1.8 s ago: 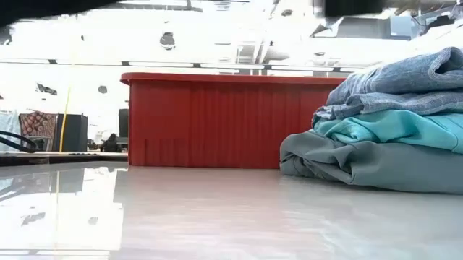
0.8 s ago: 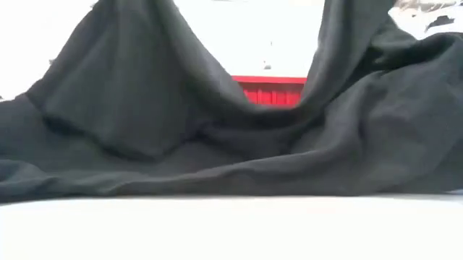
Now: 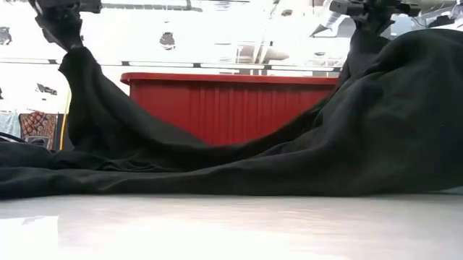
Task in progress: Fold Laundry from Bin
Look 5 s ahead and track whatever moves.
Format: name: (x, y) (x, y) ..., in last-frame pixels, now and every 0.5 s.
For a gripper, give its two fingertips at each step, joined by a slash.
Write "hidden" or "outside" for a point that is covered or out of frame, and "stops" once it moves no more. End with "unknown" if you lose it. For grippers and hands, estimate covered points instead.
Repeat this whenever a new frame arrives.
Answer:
black garment: (253, 150) (257, 150) (257, 150) (263, 151) (264, 152) (264, 153) (264, 153) (264, 153) (264, 153) (260, 155) (259, 155)
robot's left gripper: (90, 64)/(90, 64) (79, 86)/(79, 86) (71, 97)/(72, 97) (72, 68)/(73, 67) outside outside (28, 13)/outside outside outside outside outside
robot's right gripper: (358, 57)/(359, 57) (362, 63)/(363, 63) (364, 67)/(367, 67) (365, 75)/(378, 74) (347, 39)/(359, 43) (352, 57)/(362, 60) outside outside outside outside outside

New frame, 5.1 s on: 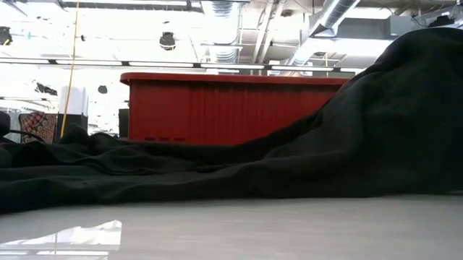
black garment: (259, 155) (259, 155) (211, 106) (198, 126) (194, 123) (187, 106) (185, 108) (182, 92) (200, 140) (210, 166) (213, 166)

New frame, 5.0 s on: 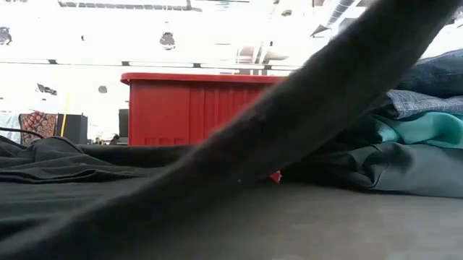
black garment: (213, 166) (268, 181) (265, 182) (248, 165) (229, 143) (214, 129) (220, 143) (228, 150) stops
robot's left gripper: outside outside outside outside (21, 57)/(21, 57) (37, 93)/(37, 93) (47, 105)/(46, 104) (63, 89)/(61, 87) (72, 81)/(64, 77) (57, 120)/(42, 121) (33, 147)/(14, 149)
robot's right gripper: outside outside outside outside (397, 5)/(397, 6) (381, 27)/(382, 27) (383, 56)/(389, 57) (374, 60)/(389, 63) (398, 3)/(413, 17) (417, 22)/(433, 36) (402, 35)/(414, 45)

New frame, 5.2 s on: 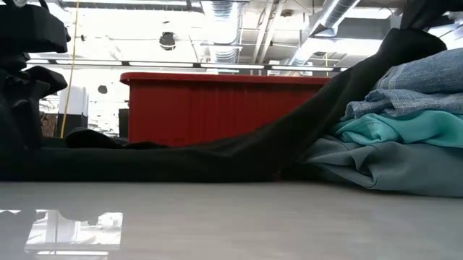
black garment: (228, 150) (228, 150) (224, 150) (221, 150) (210, 143) (217, 131) (219, 137) (221, 141) (218, 146) stops
robot's left gripper: (35, 147)/(16, 149) (32, 148)/(12, 151) (22, 152)/(1, 154) (4, 158)/outside outside outside outside outside outside (48, 124)/(22, 126) (155, 110)/(149, 109)
robot's right gripper: (402, 37)/(409, 43) (409, 40)/(409, 40) (413, 27)/(413, 27) (410, 19)/(410, 19) (391, 37)/(391, 37) outside outside outside outside outside (438, 49)/(454, 61)

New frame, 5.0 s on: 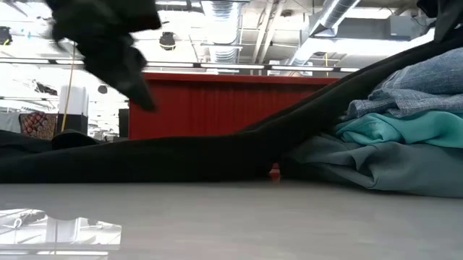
black garment: (218, 148) (224, 160) (242, 159) (199, 157) (138, 147) (105, 144) (116, 153) (116, 153) (116, 153) (107, 152) (97, 149)
robot's left gripper: (155, 110)/(149, 109) (260, 181)/(267, 181) (252, 131)/(252, 130) (126, 9)/outside (102, 2)/outside (111, 9)/outside (101, 31)/(88, 11) (122, 84)/(83, 73) (106, 130)/(72, 121) (22, 109)/(22, 109) (37, 102)/(14, 96)
robot's right gripper: (438, 49)/(454, 61) (423, 14)/(424, 15) outside outside outside outside/(70, 27) (215, 3)/(222, 21) (249, 28)/(257, 51) outside/(296, 11) outside/(271, 24) outside/(270, 21)

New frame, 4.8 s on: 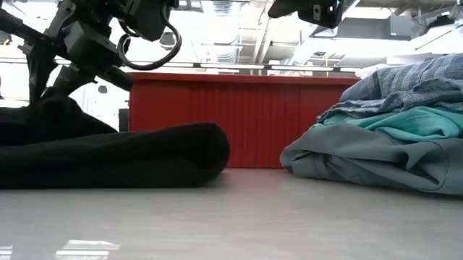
black garment: (98, 150) (95, 148) (96, 151) (98, 153) (98, 153) (97, 153) (96, 155) (95, 156) (96, 157) (98, 158) (131, 150)
robot's left gripper: (31, 105)/(21, 101) (30, 101)/outside (40, 70)/(17, 60) (61, 33)/(48, 19) (12, 78)/outside (10, 145)/(7, 146) (10, 88)/(10, 88) (76, 68)/(76, 68) (85, 65)/(83, 56) (83, 69)/(80, 59) (54, 107)/(49, 102)
robot's right gripper: outside/(270, 21) outside/(271, 21) outside/(282, 26) outside/(281, 26) (271, 7)/(274, 32) (269, 9)/(273, 33) (265, 13)/(269, 36) (214, 93)/(235, 109) (192, 133)/(224, 153) (194, 170)/(229, 188) (228, 138)/(231, 139)

